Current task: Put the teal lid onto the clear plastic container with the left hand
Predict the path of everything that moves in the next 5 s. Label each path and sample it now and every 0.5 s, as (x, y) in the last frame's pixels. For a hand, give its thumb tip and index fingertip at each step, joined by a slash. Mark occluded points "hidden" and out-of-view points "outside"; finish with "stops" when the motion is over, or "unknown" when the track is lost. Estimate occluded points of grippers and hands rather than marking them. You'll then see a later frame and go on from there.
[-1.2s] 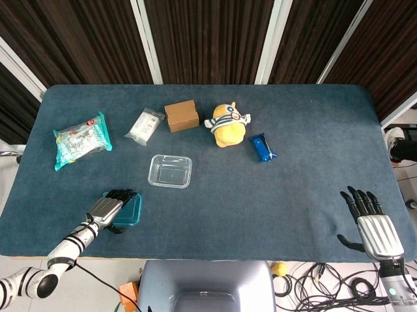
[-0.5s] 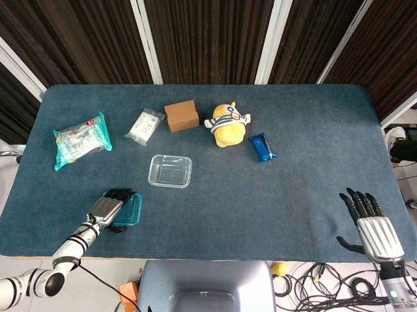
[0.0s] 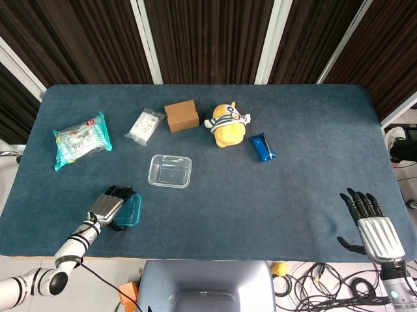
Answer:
teal lid: (122, 209) (118, 199) (133, 179) (165, 167) (177, 168) (173, 171) (170, 171) (169, 170) stops
left robot hand: (125, 228)/(134, 192) (122, 218)/(131, 181) (138, 199)/(146, 160) (170, 186)/(179, 149) (180, 187)/(190, 151) (176, 189)/(185, 153) (171, 190)/(180, 154) (171, 188)/(179, 153) (172, 188)/(181, 151) (172, 188)/(181, 151) (173, 187)/(184, 154)
right robot hand: (338, 237)/(340, 194) (337, 238)/(340, 195) (337, 239)/(339, 195) (339, 237)/(341, 194) (343, 238)/(346, 194) (346, 239)/(350, 194) stops

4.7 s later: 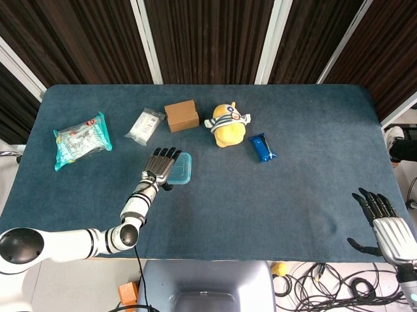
left robot hand: (171, 188)/(181, 151) (174, 187)/(187, 156) (172, 192)/(185, 164) (174, 184)/(186, 157) (163, 175)/(173, 151) (158, 173)/(166, 151) (158, 174)/(167, 152) (164, 178)/(175, 155) (159, 186)/(170, 164) stops

